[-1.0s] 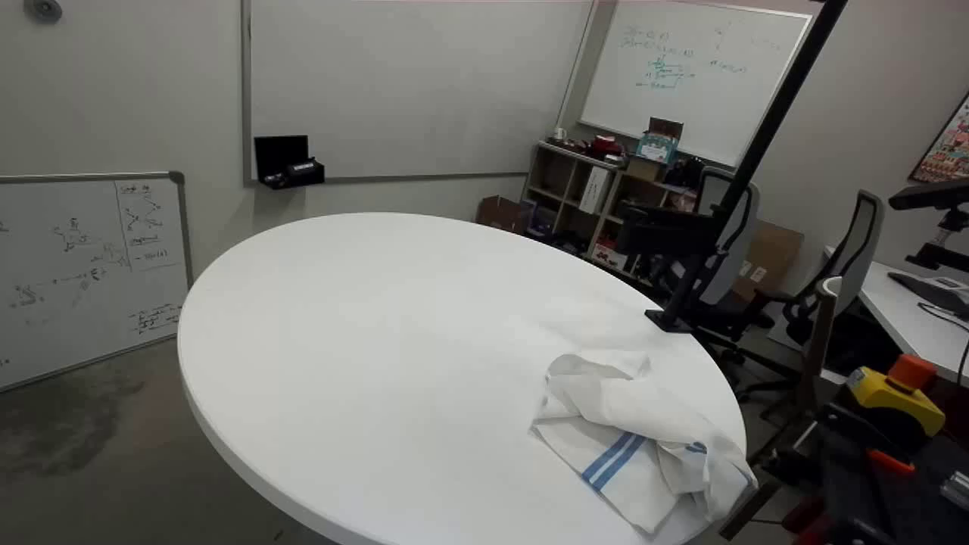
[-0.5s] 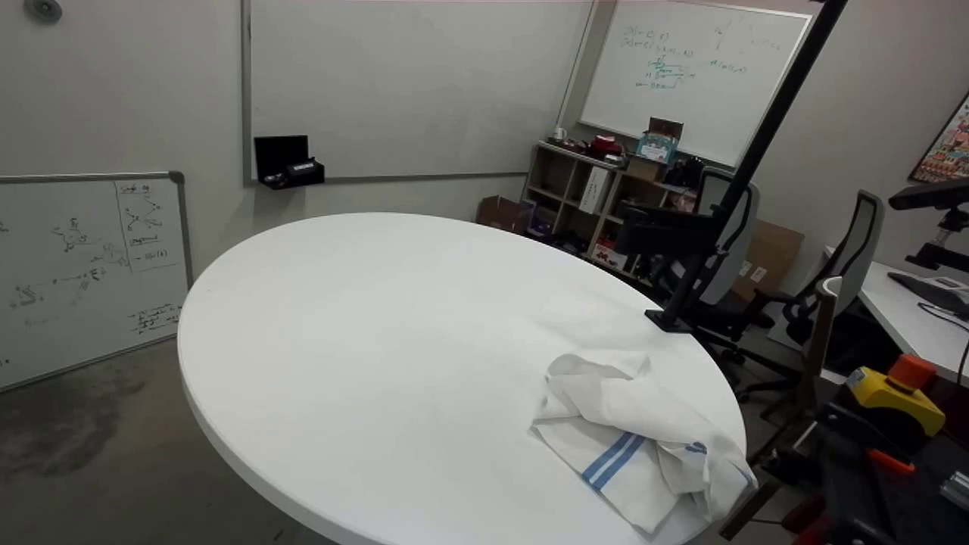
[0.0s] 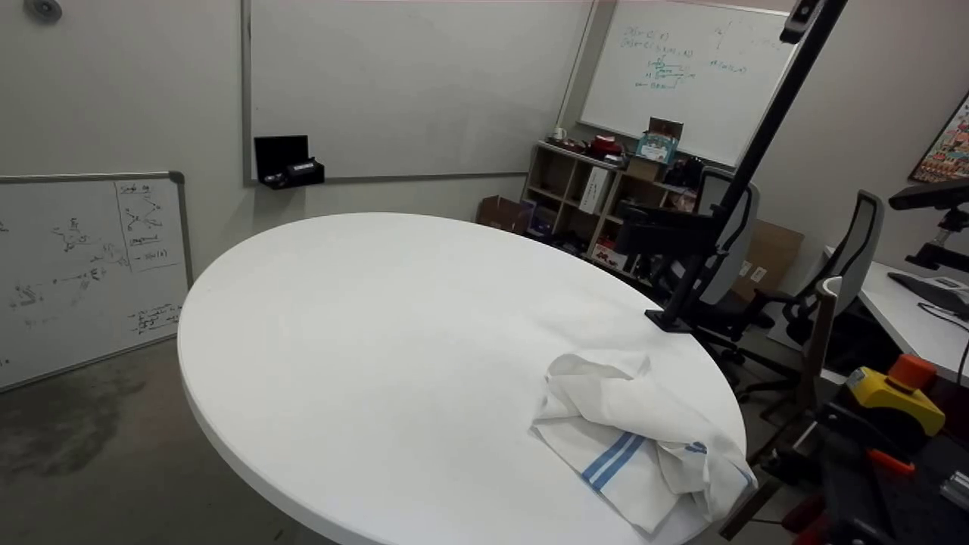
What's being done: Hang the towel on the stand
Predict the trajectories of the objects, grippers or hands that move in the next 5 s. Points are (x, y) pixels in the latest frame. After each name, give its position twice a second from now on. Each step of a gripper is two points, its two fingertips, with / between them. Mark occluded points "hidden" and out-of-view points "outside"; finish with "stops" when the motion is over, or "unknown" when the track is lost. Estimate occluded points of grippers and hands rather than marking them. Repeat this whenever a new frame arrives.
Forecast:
white towel with blue stripes: (644, 436) (644, 436) (644, 436) (644, 436) (644, 436) (644, 436) (644, 436) (644, 436) (644, 436) (638, 428) (627, 379)
gripper: (786, 44)/(790, 35) (731, 122)/(732, 129) (702, 183)/(705, 201) (667, 222)/(660, 252) (654, 252)/(635, 282) (660, 290)/(637, 320) (644, 329)/(618, 360) (621, 348)/(594, 378) (610, 367)/(595, 386) (602, 369)/(600, 371) (612, 308)/(610, 309)

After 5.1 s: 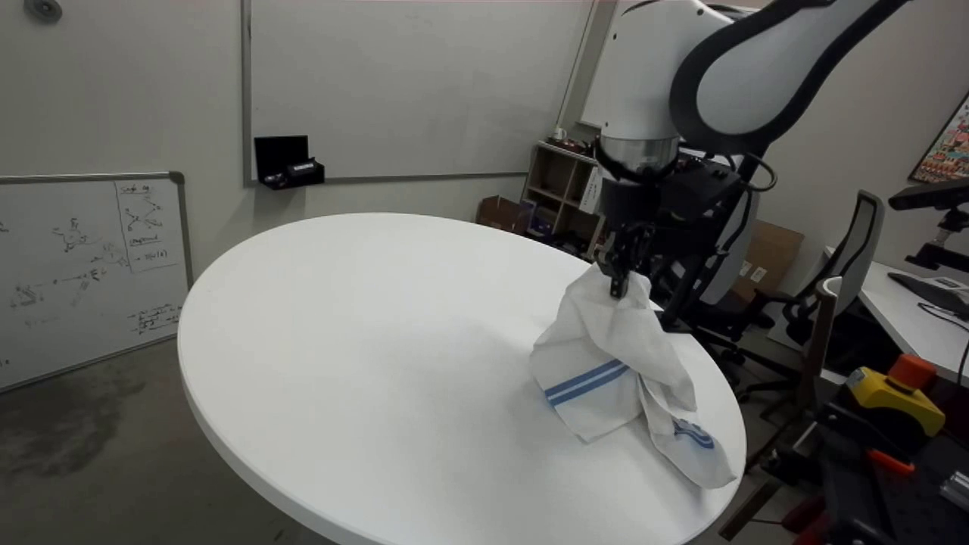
white towel with blue stripes: (625, 372) (652, 318) (692, 247) (718, 222) (743, 197) (725, 195) (700, 199) (677, 226) (662, 257) stops
gripper: (617, 298)/(615, 300) (671, 243)/(670, 244) (727, 165)/(725, 165) (772, 102)/(771, 102) (786, 99)/(784, 99) (767, 110)/(765, 110) (727, 120)/(724, 120) (705, 138)/(694, 138) (707, 138)/(670, 136) (708, 123)/(661, 120) (713, 71)/(670, 63)

